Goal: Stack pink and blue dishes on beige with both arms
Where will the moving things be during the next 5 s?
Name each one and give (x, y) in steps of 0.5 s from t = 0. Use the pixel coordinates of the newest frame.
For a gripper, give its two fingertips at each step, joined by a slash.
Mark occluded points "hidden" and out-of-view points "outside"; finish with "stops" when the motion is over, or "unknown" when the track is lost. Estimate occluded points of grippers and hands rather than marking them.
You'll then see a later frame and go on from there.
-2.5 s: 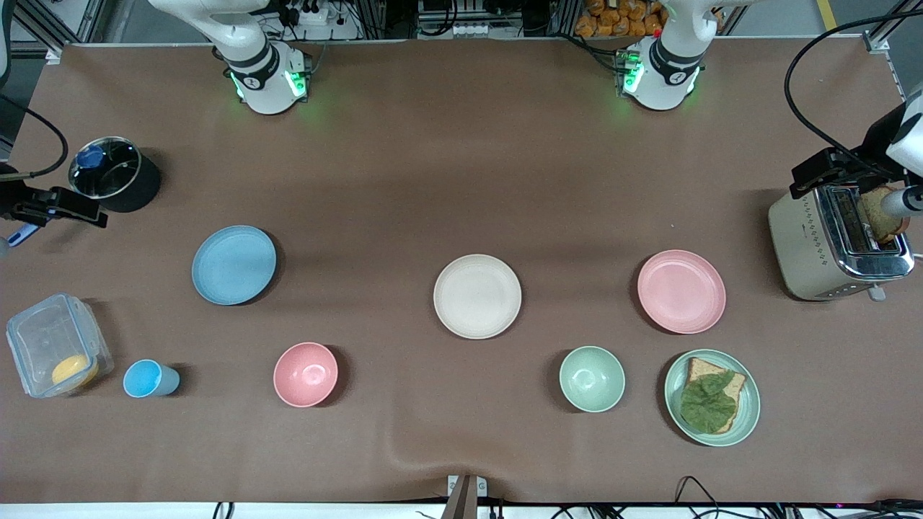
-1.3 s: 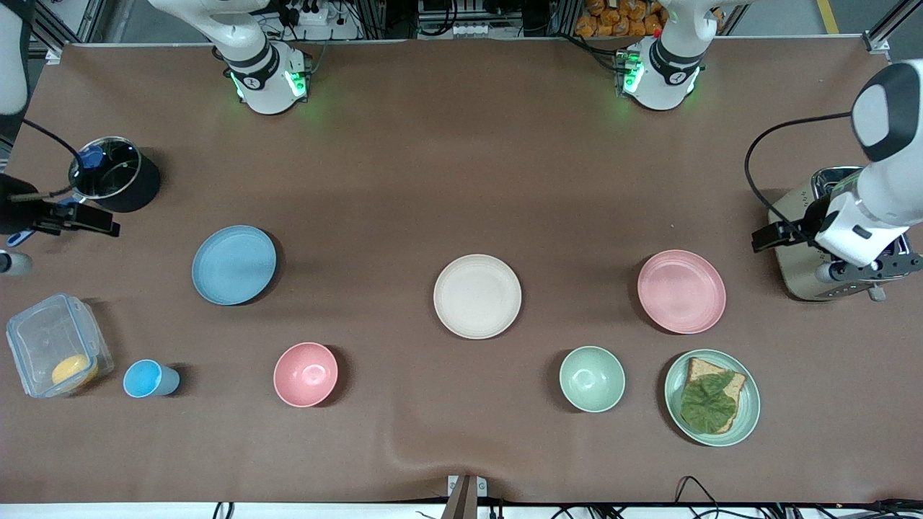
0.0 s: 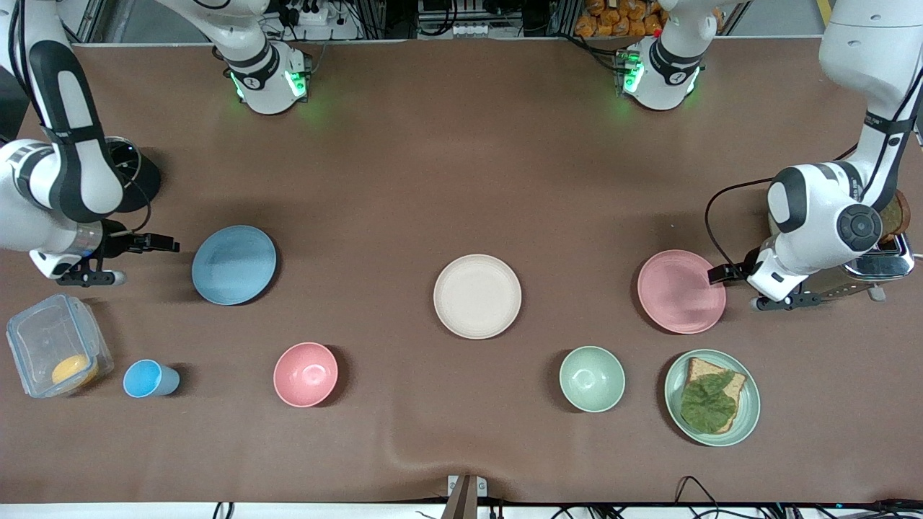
pink plate: (681, 291) (681, 291) (681, 291) (658, 290) (602, 287) (546, 283) (506, 282) (496, 285) (486, 287) (481, 291) (479, 293)
blue plate: (234, 265) (234, 265) (234, 265) (233, 265) (233, 263) (233, 262) (241, 261) (265, 262) (289, 262) (321, 261) (331, 262)
robot's left gripper: (712, 282)/(749, 279) (705, 281)/(740, 278) (703, 282)/(725, 279) (712, 283)/(715, 283) (678, 292)/(680, 292) (590, 277)/(592, 276) (536, 269)/(538, 269) (523, 276)/(525, 276) (517, 276)/(518, 276) stops
robot's right gripper: (141, 242)/(175, 241) (165, 252)/(196, 252) (184, 255)/(212, 255) (205, 256)/(212, 256) (203, 256)/(204, 256) (179, 255)/(180, 255) (193, 256)/(193, 256) (209, 257)/(210, 257) (239, 258)/(240, 258) (279, 253)/(280, 253) (284, 254)/(285, 254)

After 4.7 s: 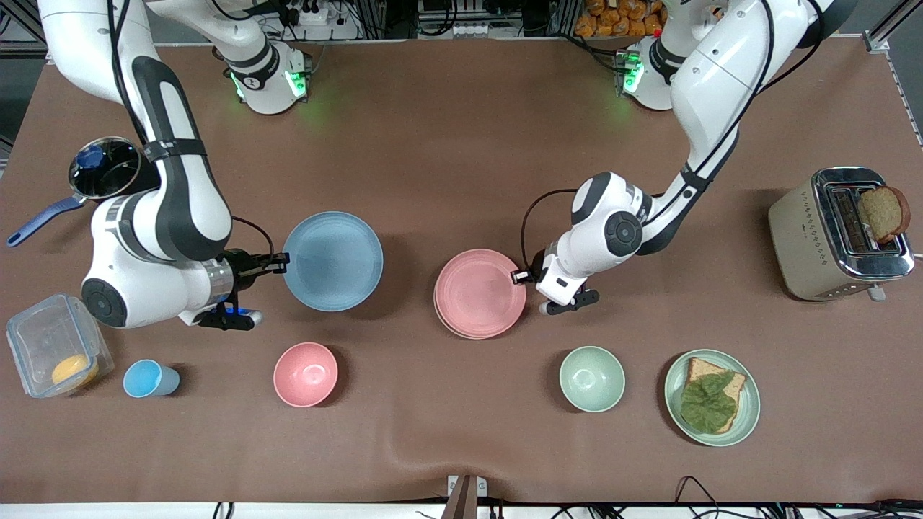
blue plate: (333, 261) (330, 262) (333, 262) (358, 269) (414, 283) (453, 289) (469, 290) (475, 292) stops
robot's left gripper: (517, 281)/(518, 281) (514, 281)/(516, 281) (508, 284)/(522, 280) (507, 300)/(540, 291) (622, 301)/(666, 290) (721, 280)/(775, 272) (750, 258)/(807, 248) (766, 233)/(825, 221) (782, 218)/(843, 209) (782, 208)/(843, 198) (777, 206)/(837, 197)
robot's right gripper: (286, 253)/(286, 253) (284, 254)/(285, 254) (284, 254)/(285, 254) (305, 259)/(306, 259) (374, 270)/(375, 270) (414, 275)/(415, 275) (429, 273)/(430, 274) (434, 276)/(438, 277) (404, 280)/(433, 288) (273, 281)/(311, 289) (165, 273)/(208, 281)

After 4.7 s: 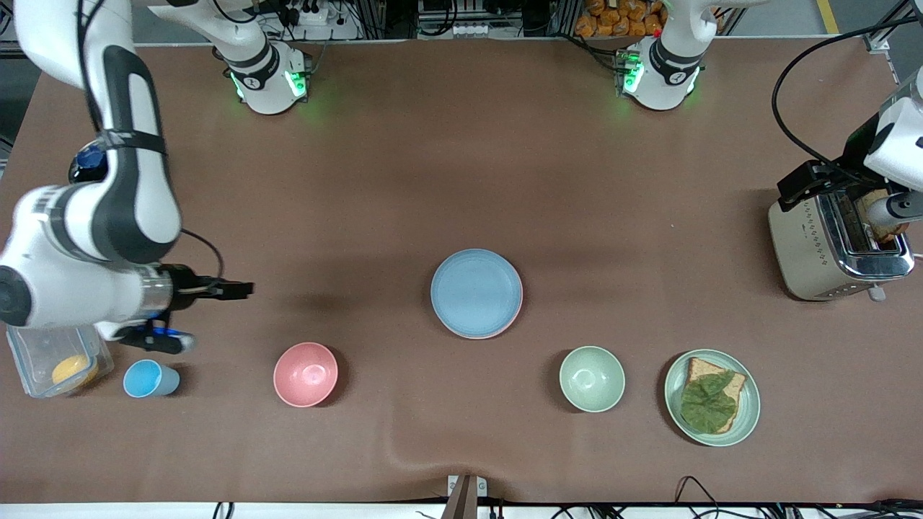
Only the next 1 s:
robot's right gripper: (213, 278)/(252, 285) (128, 257)/(175, 264) (53, 198)/(108, 207)

